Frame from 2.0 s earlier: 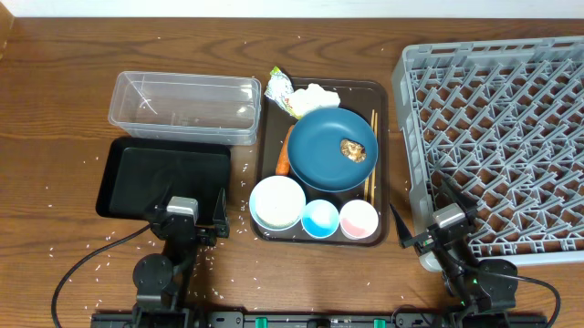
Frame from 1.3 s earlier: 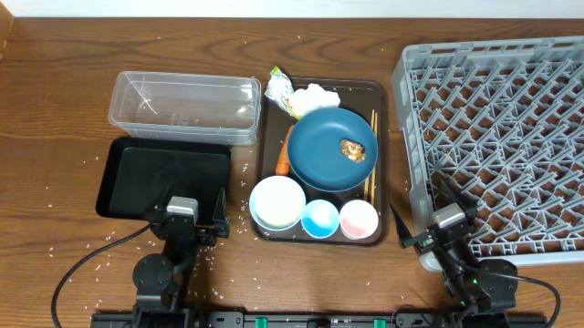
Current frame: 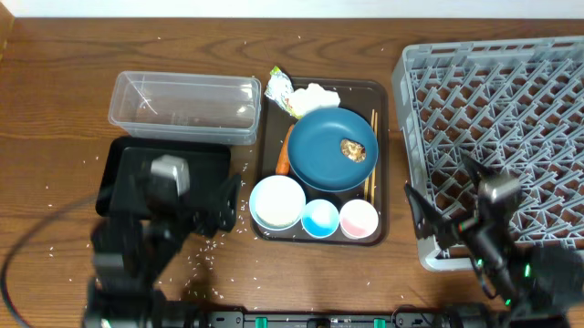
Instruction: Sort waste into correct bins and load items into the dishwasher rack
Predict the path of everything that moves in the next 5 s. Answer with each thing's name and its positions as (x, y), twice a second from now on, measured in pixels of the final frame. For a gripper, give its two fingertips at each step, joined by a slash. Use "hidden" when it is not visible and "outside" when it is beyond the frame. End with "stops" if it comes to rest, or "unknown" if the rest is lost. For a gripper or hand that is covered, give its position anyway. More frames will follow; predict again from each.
light blue cup: (320, 219) (320, 219) (320, 219) (318, 211) (312, 192) (313, 173) (338, 152) (333, 158) (454, 125) (581, 187) (553, 201)
robot's left gripper: (191, 163)/(237, 174) (243, 140)/(282, 144) (273, 189)/(311, 203) (294, 206)/(316, 214) (299, 217)/(300, 217) (292, 158)/(293, 158) (325, 149)/(326, 149) (326, 142)/(333, 150) (316, 131)/(331, 143) stops
robot's right gripper: (408, 184)/(459, 159) (392, 138)/(436, 130) (419, 139)/(462, 152) (425, 151)/(470, 165) (427, 151)/(472, 165) (404, 147)/(438, 149) (355, 171)/(356, 136) (340, 170)/(341, 146) (462, 133)/(485, 139) outside (565, 181)/(575, 217)

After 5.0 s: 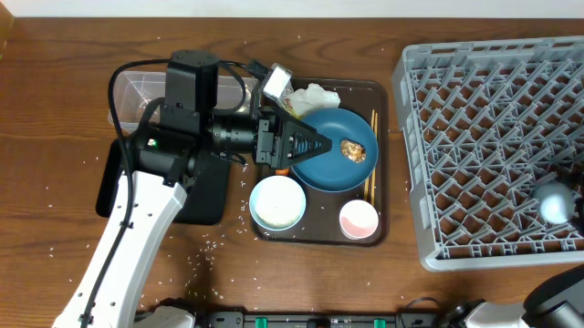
pink cup: (359, 219) (359, 219) (359, 219) (347, 198) (335, 176) (323, 152) (320, 145) (360, 131) (422, 117) hidden hidden
robot's left gripper: (316, 133)/(330, 144) (300, 176)/(335, 190) (325, 199)/(352, 216) (333, 216)/(334, 217) (298, 150)/(299, 150) (308, 143)/(308, 143) (308, 143)/(308, 143) (306, 136)/(310, 142) (294, 128)/(302, 130) stops
robot's right gripper: (565, 181)/(575, 217) (528, 134)/(549, 165) (510, 132)/(538, 160) (510, 132)/(539, 162) (470, 131)/(495, 142) (381, 161)/(390, 127) (327, 175)/(330, 136) (340, 151)/(349, 129) (505, 136)/(530, 150) outside outside

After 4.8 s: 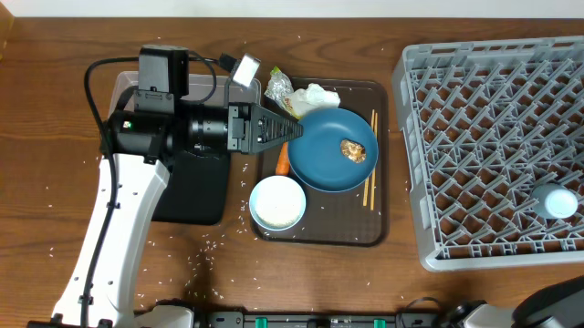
dark blue plate: (332, 149) (332, 149) (332, 149) (332, 149) (333, 149) (335, 151) (339, 161) (317, 155) (217, 163) (146, 165) (136, 158)
brown food scrap: (353, 150) (353, 150) (353, 150) (353, 150) (354, 150) (353, 155) (345, 181) (321, 181) hidden hidden hidden
robot's left gripper: (294, 128)/(302, 130) (294, 128)/(302, 130) (291, 135)/(305, 136) (254, 149)/(286, 154) (263, 152)/(291, 156) (290, 157)/(310, 162) (299, 160)/(300, 160) (281, 151)/(282, 151) (153, 164)/(155, 164) (110, 162)/(112, 162) (109, 157)/(110, 157)
robot's right gripper: outside outside outside (472, 124)/(503, 142) (441, 133)/(481, 144) stops

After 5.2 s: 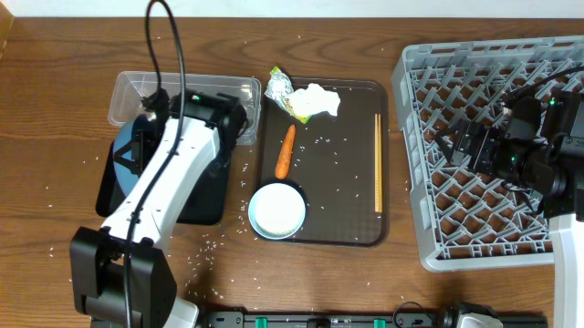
dark blue plate: (137, 157) (155, 147) (224, 138) (320, 148) (365, 135) (522, 62) (553, 60) (553, 76) (553, 92) (546, 97) (542, 98)
brown food scrap: hidden (197, 205) (206, 213) stops
robot's left gripper: (118, 156)/(119, 156) (117, 157)/(118, 157) (204, 123)/(205, 123) (276, 133)/(277, 133) (256, 126)/(309, 138) (252, 134)/(306, 145) (250, 137)/(304, 149) (250, 138)/(304, 150) (247, 143)/(301, 155) (245, 148)/(299, 160) (240, 145)/(294, 160)
robot's right gripper: (439, 136)/(481, 149) (439, 136)/(481, 149) (402, 128)/(429, 117) (371, 138)/(385, 128) (419, 116)/(419, 116) outside outside outside (576, 77)/outside (533, 70)/(579, 49) (432, 94)/(476, 74)

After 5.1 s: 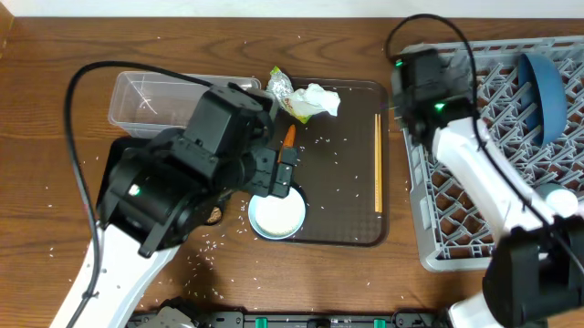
crumpled white napkin: (314, 100) (314, 100) (314, 100) (315, 101) (321, 108) (316, 98) hidden (191, 117) stops
foil and yellow-green wrapper: (286, 95) (286, 95) (286, 95) (287, 95) (294, 95) (297, 101) (297, 101) (297, 101) (298, 105) (300, 110) (310, 88)
robot's left gripper: (234, 145)/(288, 160) (236, 133)/(289, 150) (284, 90)/(325, 108) (309, 95)/(339, 116) (327, 110)/(327, 111) (296, 98)/(297, 98) (220, 91)/(243, 94) (285, 94)/(314, 106) (295, 89)/(312, 96) (309, 104)/(309, 105) (262, 84)/(263, 84)
robot's right gripper: (401, 104)/(445, 85) (333, 133)/(369, 125) (418, 124)/(470, 131) (423, 139)/(475, 148) stops

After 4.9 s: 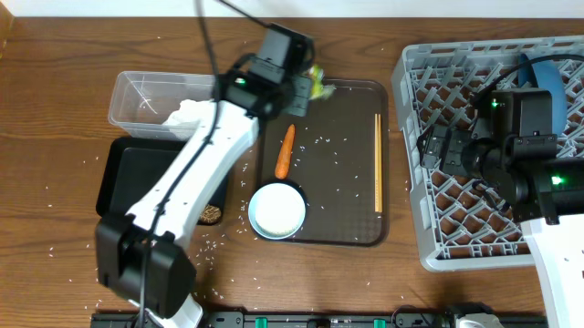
foil and yellow-green wrapper: (315, 85) (293, 103) (293, 103) (301, 105) (308, 106) (319, 98) (285, 91) (228, 91) hidden (207, 118) (207, 118)
robot's left gripper: (282, 88)/(284, 88) (248, 88)/(256, 86) (285, 96)/(315, 114) (289, 110)/(307, 123) (306, 121)/(307, 121) (314, 110)/(315, 111) (266, 110)/(267, 111) (212, 104)/(218, 109) (195, 86)/(238, 110) (264, 136)/(291, 152) (280, 144)/(306, 156)

